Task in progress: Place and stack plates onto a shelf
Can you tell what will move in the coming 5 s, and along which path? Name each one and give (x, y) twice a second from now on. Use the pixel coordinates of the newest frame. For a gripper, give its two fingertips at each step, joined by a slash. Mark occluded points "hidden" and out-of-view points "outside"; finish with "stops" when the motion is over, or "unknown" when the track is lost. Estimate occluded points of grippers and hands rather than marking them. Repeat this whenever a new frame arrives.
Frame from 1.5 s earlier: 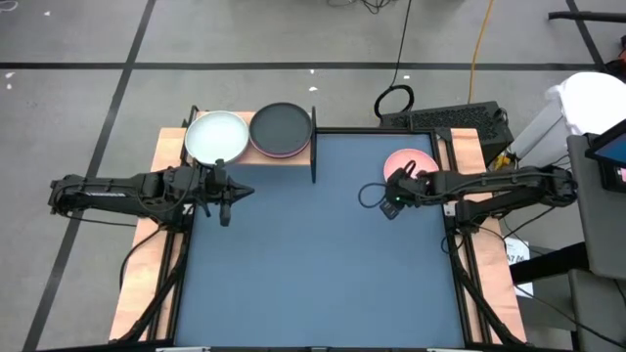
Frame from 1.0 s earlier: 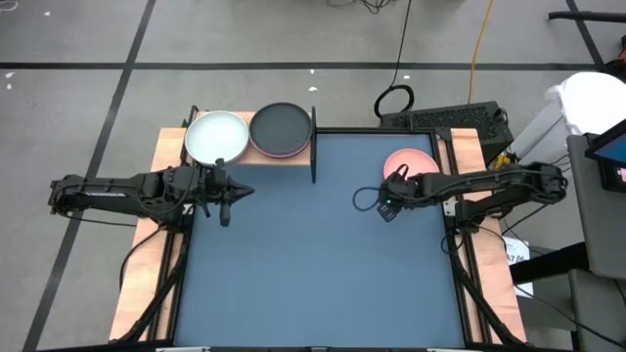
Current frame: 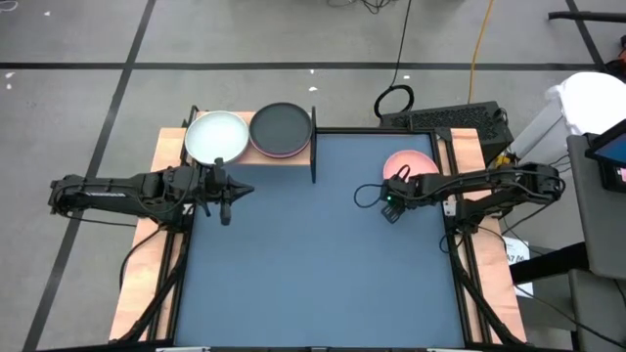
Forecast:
pink plate: (411, 174) (410, 174) (408, 175) (401, 175) (390, 175) (377, 182) (364, 192) (351, 204) (337, 224) (334, 231) (334, 233)
robot's left gripper: (254, 189)/(254, 189) (254, 189)/(254, 189) (254, 189)/(254, 189) (256, 189)/(256, 189) (260, 185)/(260, 185) (259, 182)/(260, 187) (260, 181)/(261, 187) (272, 190)/(273, 205) (289, 212)/(286, 233) (297, 227)/(293, 241) (305, 227)/(301, 241)
robot's right gripper: (399, 203)/(405, 197) (401, 199)/(401, 198) (394, 197)/(394, 197) (385, 195)/(385, 195) (378, 195)/(378, 194) (373, 200)/(373, 200) (363, 221)/(363, 221) (361, 228)/(361, 228) (355, 248)/(355, 248) stops

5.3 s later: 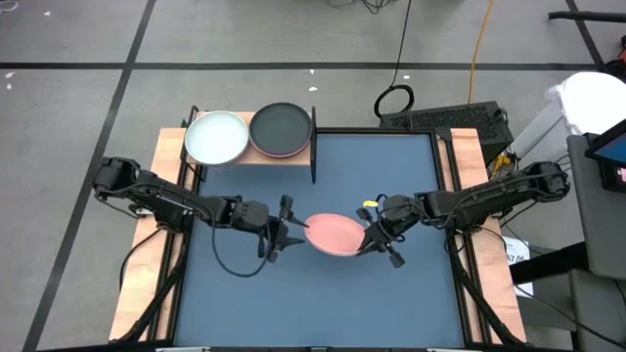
pink plate: (335, 235) (335, 235) (333, 233) (331, 231) (327, 225) (313, 204) (298, 182) (267, 153) (232, 122) (208, 118) (200, 121)
robot's left gripper: (308, 227)/(303, 241) (307, 231)/(303, 242) (307, 236)/(304, 243) (307, 240)/(305, 245) (305, 246)/(304, 248) (304, 249)/(303, 249) (290, 221)/(290, 221) (269, 182)/(269, 182) (247, 154)/(247, 155) (220, 138)/(221, 138) (220, 143)/(221, 143)
robot's right gripper: (355, 254)/(355, 254) (355, 254)/(355, 254) (355, 254)/(355, 254) (353, 254)/(353, 253) (349, 250)/(343, 240) (348, 216)/(346, 198) (362, 193)/(366, 177) (363, 197)/(366, 181) stops

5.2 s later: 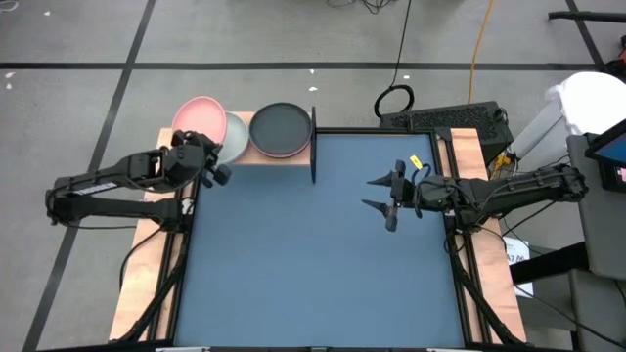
pink plate: (200, 124) (202, 126) (204, 126) (220, 123) (220, 129) (219, 132) stops
robot's left gripper: (221, 145)/(222, 145) (224, 147)/(225, 147) (224, 147)/(225, 147) (237, 145)/(237, 145) (240, 151)/(240, 152) (235, 152)/(236, 153) (233, 157)/(234, 158) (231, 154)/(234, 158) (235, 148)/(241, 157) (244, 168)/(246, 173) (260, 195)/(260, 199)

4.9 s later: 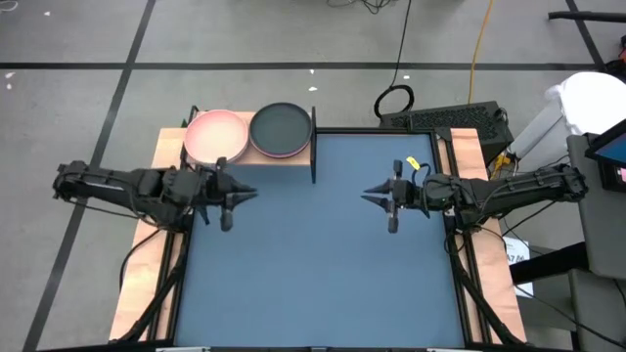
robot's left gripper: (257, 189)/(258, 193) (261, 210)/(261, 211) (256, 211)/(256, 211) (248, 213)/(248, 213) (246, 218)/(246, 218) (246, 219)/(246, 219) (247, 218)/(247, 218) (246, 220)/(246, 220) (247, 219)/(247, 219) stops
robot's right gripper: (362, 196)/(362, 192) (362, 194)/(362, 194) (362, 200)/(362, 200) (371, 203)/(371, 203) (379, 206)/(379, 206) (381, 214)/(381, 214) (382, 219)/(382, 219) (382, 217)/(382, 217) (386, 213)/(386, 213) (389, 213)/(389, 213) (391, 213)/(391, 213)

